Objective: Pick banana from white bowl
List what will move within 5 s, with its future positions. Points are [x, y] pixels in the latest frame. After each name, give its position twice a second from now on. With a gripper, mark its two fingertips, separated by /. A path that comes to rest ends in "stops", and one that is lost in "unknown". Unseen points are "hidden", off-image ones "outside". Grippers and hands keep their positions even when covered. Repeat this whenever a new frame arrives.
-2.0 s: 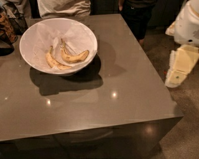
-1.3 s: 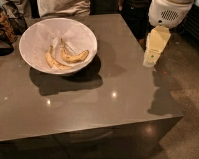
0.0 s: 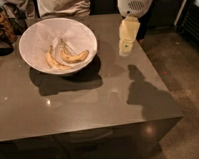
robot gripper: [124, 55]/[127, 14] [114, 47]/[118, 9] [108, 44]/[112, 7] [104, 42]/[108, 7] [101, 42]/[104, 8] [100, 42]/[103, 9] [99, 42]/[102, 10] [99, 41]/[101, 10] [97, 45]/[99, 13] [95, 48]/[95, 17] [90, 48]/[90, 17]

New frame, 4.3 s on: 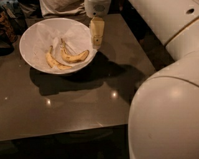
robot gripper: [96, 48]/[96, 16] [92, 48]/[92, 17] [89, 49]/[88, 18] [86, 50]/[86, 20] [83, 52]/[83, 23] [82, 54]/[82, 25] [81, 56]/[81, 27] [83, 56]/[84, 26] [83, 55]/[84, 25] [83, 54]/[84, 25] [82, 54]/[83, 26]

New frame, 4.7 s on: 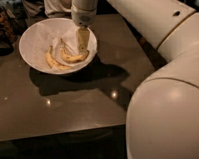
robot gripper: [82, 54]/[83, 25] [81, 54]/[82, 27] [80, 52]/[81, 29] [79, 52]/[80, 31] [77, 54]/[78, 34] [77, 55]/[78, 36] [77, 56]/[78, 38] [77, 57]/[78, 39] [76, 58]/[78, 41] [76, 59]/[77, 43] [75, 61]/[77, 45]

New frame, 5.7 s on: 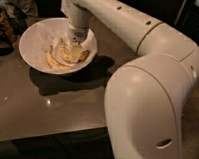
spotted yellow banana: [73, 56] [73, 56] [73, 56] [72, 55] [69, 53] [67, 51] [65, 48] [64, 45] [63, 43] [62, 47] [63, 50]
robot gripper: [74, 62]/[76, 48] [74, 64]/[75, 50] [74, 64]/[75, 53] [73, 63]/[74, 54] [72, 61]/[73, 52] [71, 58]/[72, 50] [70, 56]/[71, 47] [69, 53]/[70, 44] [67, 52]/[68, 43] [66, 56]/[67, 47] [66, 60]/[68, 50]

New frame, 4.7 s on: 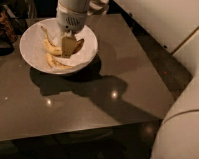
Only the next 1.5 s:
spotted yellow banana: [62, 48] [63, 51] [66, 57] [70, 69]
robot gripper: [65, 58]/[67, 48] [67, 62]/[68, 51] [69, 69]/[71, 57] [71, 83]/[74, 71]

